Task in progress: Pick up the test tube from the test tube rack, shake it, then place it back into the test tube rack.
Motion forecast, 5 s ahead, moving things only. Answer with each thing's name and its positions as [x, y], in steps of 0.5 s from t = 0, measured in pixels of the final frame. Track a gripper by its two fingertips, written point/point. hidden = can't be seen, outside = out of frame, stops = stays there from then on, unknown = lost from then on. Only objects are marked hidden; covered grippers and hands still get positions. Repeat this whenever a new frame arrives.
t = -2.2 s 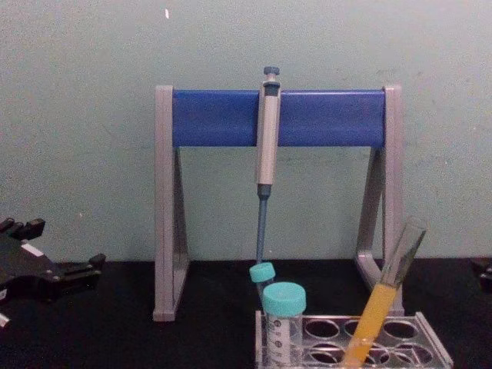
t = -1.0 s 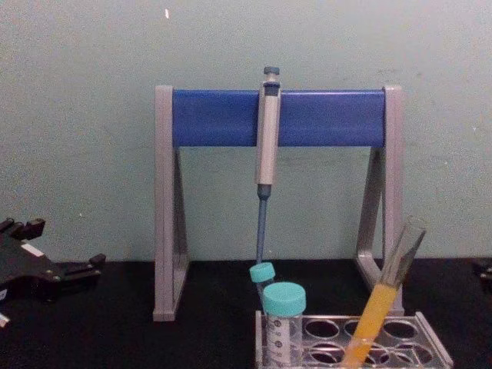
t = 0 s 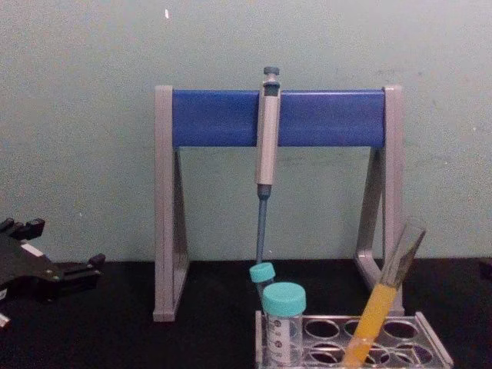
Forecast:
robot's right gripper: [487, 266]/outside outside [469, 302]/outside [412, 309]/[461, 272] [378, 294]/[427, 263] [358, 289]/[407, 263] [345, 287]/[394, 261] [343, 284]/[392, 258] [349, 280]/[386, 261] [363, 274]/[377, 266] [364, 273]/[376, 267]

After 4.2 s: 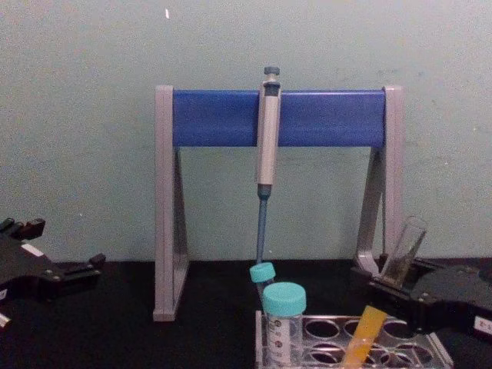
glass test tube with orange liquid: [381, 304] [379, 301] [378, 298] [378, 291] [380, 281] [382, 267] [383, 249] [385, 232] [387, 223] [379, 211] [370, 199]
robot's right gripper: [354, 277]/[382, 262] [365, 273]/[376, 267] [360, 273]/[372, 266] [353, 267]/[365, 260] [359, 256]/[371, 249] [359, 242]/[371, 235] [359, 225]/[371, 219] [363, 207]/[375, 200] [364, 196]/[375, 189] [363, 198]/[375, 191] [329, 193]/[341, 186]

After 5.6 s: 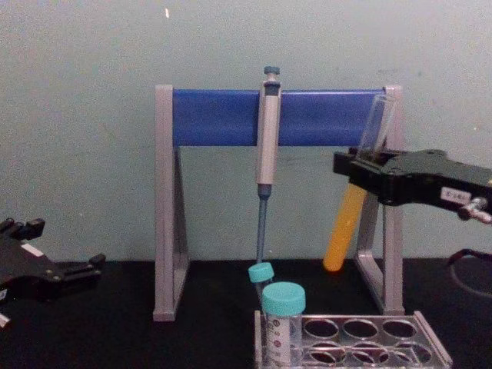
glass test tube with orange liquid: [359, 184] [378, 200] [382, 211] [347, 201] [388, 199] [392, 214] [346, 209] [371, 200] [398, 212] [396, 207] [399, 206]
robot's right gripper: [340, 159]/[351, 155] [389, 163]/[401, 158] [351, 187]/[363, 180] [318, 174]/[329, 168] [377, 176]/[388, 170] [366, 195]/[377, 188] [312, 184]/[323, 177] [351, 177]/[362, 172] [376, 187]/[387, 181] [373, 178]/[384, 172] [373, 180]/[384, 174]

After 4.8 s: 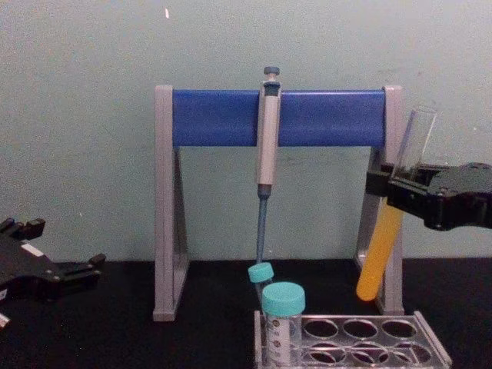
glass test tube with orange liquid: [395, 204] [404, 208] [421, 221] [423, 234] [422, 248] [419, 263] [416, 278] [414, 290] [413, 296] [415, 297] [413, 293]
robot's right gripper: [372, 180]/[384, 174] [383, 183]/[394, 177] [399, 195]/[409, 188] [400, 208]/[411, 201] [401, 225]/[412, 218] [397, 241]/[407, 234] [392, 255]/[402, 248] [390, 266]/[400, 258] [389, 273]/[399, 265] [388, 275]/[399, 266] [376, 281]/[406, 258]

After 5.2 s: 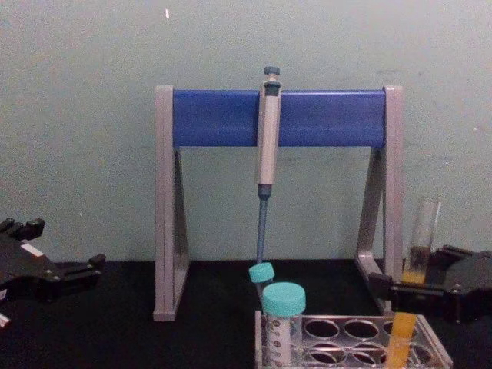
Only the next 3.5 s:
glass test tube with orange liquid: [411, 291] [416, 293] [415, 293] [418, 294] [416, 292] [418, 294] [420, 296] [421, 297]
robot's right gripper: [374, 283]/[411, 254] [393, 269]/[439, 245] [424, 231]/[473, 211] [472, 158]/outside [471, 194]/outside [447, 246]/outside [445, 251]/outside [445, 251]/outside

